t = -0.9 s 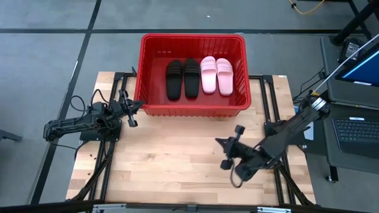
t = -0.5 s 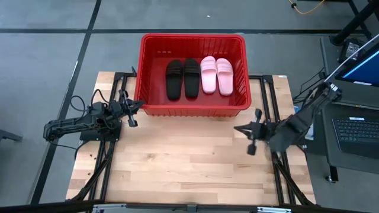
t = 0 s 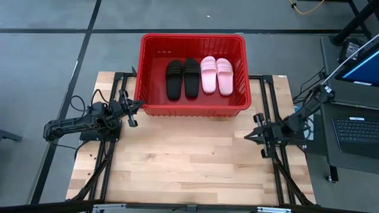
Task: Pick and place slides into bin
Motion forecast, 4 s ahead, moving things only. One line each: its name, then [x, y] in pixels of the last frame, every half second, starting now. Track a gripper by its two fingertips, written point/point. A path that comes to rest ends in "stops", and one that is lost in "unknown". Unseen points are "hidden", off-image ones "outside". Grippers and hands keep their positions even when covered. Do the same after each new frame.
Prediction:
robot's right gripper: [245, 138]/[245, 138] [245, 138]/[245, 138] [244, 138]/[244, 138] [241, 132]/[241, 132] [244, 114]/[244, 114] [243, 110]/[243, 110] stops

